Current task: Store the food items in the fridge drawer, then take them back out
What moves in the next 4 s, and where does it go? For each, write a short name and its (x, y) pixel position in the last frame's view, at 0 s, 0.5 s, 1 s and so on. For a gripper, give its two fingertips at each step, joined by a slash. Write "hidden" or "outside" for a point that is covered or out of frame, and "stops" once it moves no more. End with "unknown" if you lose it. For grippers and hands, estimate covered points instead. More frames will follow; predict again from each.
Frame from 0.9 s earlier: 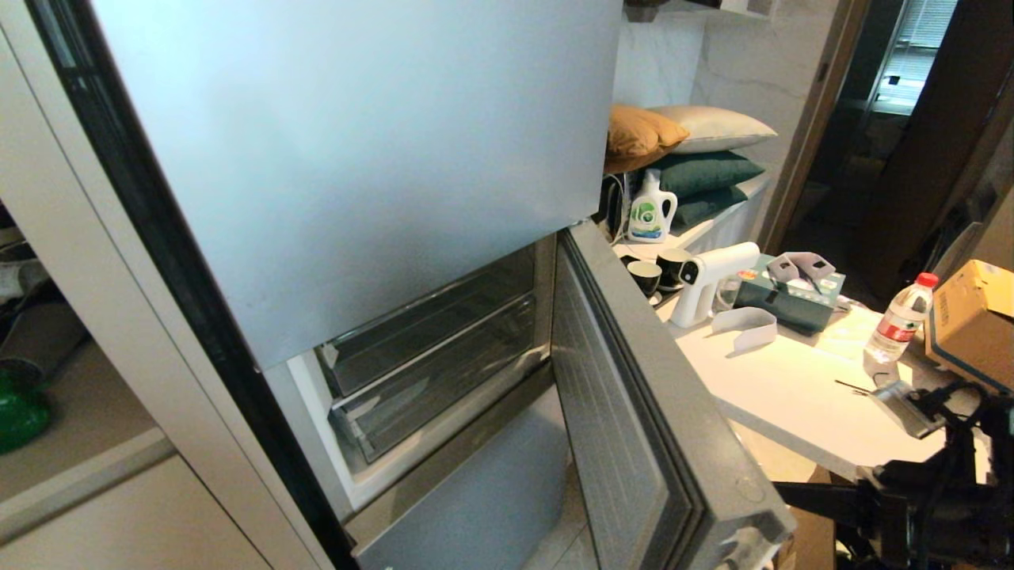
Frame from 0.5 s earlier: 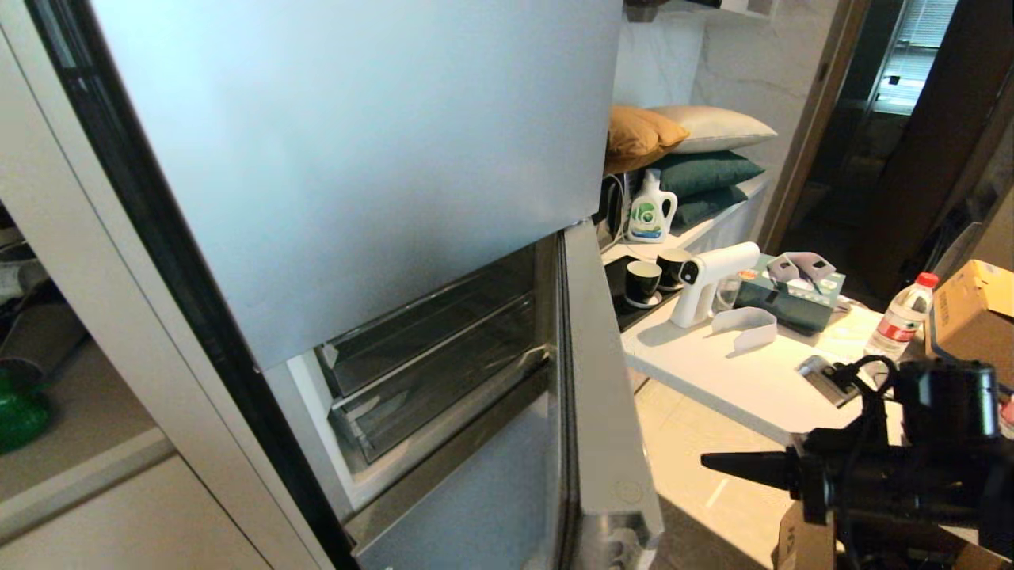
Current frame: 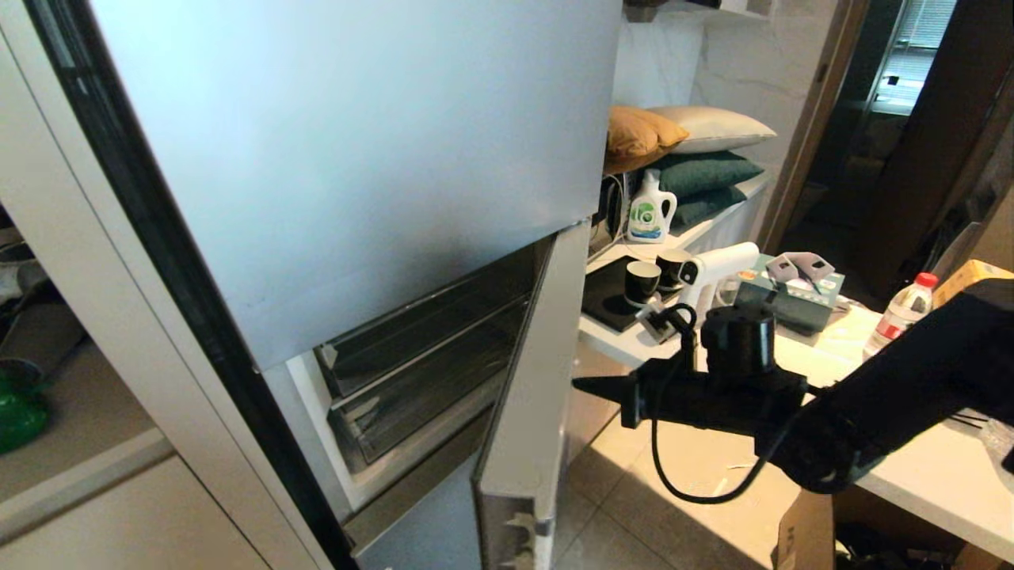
silver fridge door: (531, 431) (451, 405) (437, 380) stops
robot's right gripper: (575, 382)/(576, 381) (493, 335)/(494, 335) (543, 410)/(544, 410) (774, 513)/(775, 512) outside outside outside stops

